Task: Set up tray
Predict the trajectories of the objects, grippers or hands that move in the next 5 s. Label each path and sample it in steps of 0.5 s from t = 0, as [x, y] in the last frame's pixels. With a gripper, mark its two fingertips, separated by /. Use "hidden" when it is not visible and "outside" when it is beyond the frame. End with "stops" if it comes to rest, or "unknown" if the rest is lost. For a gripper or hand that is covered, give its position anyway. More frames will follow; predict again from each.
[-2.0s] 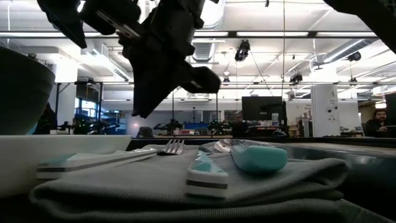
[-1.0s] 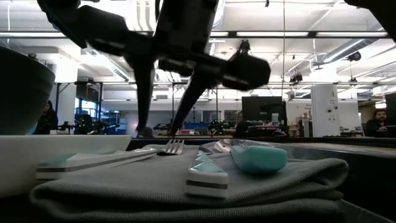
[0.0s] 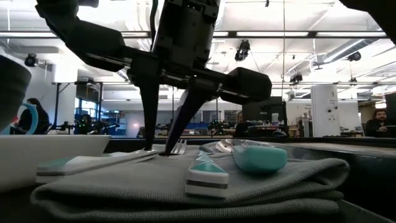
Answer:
fork with white and teal handle: [108, 162] [106, 162] [105, 162] [105, 163] [133, 164] [161, 165] [147, 164] stops
knife with white and teal handle: [206, 173] [206, 173] [206, 173] [206, 173] [215, 173] [226, 172] stops
folded gray napkin: [193, 185] [193, 185] [193, 185] [193, 185] [200, 184] [206, 184] stops
robot's left gripper: [80, 52]/[79, 49] [80, 52]/[79, 49] [80, 52]/[79, 49] [80, 52]/[79, 49] [80, 52]/[79, 49] [80, 52]/[79, 49] [80, 52]/[79, 49] [80, 52]/[79, 49] [79, 54]/[78, 51] [90, 42]/[87, 35] [78, 10]/outside
robot's right gripper: [151, 154]/[163, 156] [157, 152]/[157, 152] [159, 145]/[162, 146] [136, 145]/[171, 152] [156, 160]/[169, 162] [155, 154]/[157, 154] [144, 150]/[168, 154] [169, 113]/[195, 117] [202, 97]/[213, 99] [146, 65]/[147, 65] [187, 16]/[187, 16]

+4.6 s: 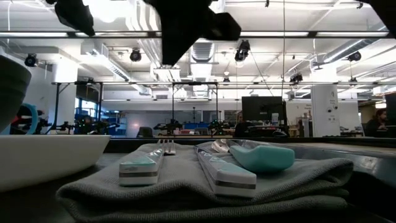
robot's left gripper: [91, 37]/[87, 29] [75, 8]/outside [67, 8]/outside [65, 3]/outside outside [69, 3]/outside [73, 4]/outside outside [69, 16]/[70, 7] outside [82, 16]/[75, 5]
robot's right gripper: [164, 65]/[164, 66] [197, 13]/[197, 13] outside outside outside outside outside outside [294, 13]/[294, 14] [310, 28]/[310, 28] [307, 48]/[307, 48]

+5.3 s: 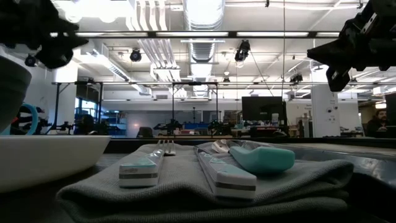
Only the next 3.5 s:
robot's left gripper: [85, 42]/[79, 33] [84, 84]/[81, 76] [91, 67]/[87, 57] [94, 55]/[90, 44] [96, 68]/[92, 59] [96, 82]/[93, 74] [95, 93]/[93, 86] [94, 99]/[92, 92]
robot's right gripper: [306, 55]/[306, 55] [308, 50]/[308, 50] stops

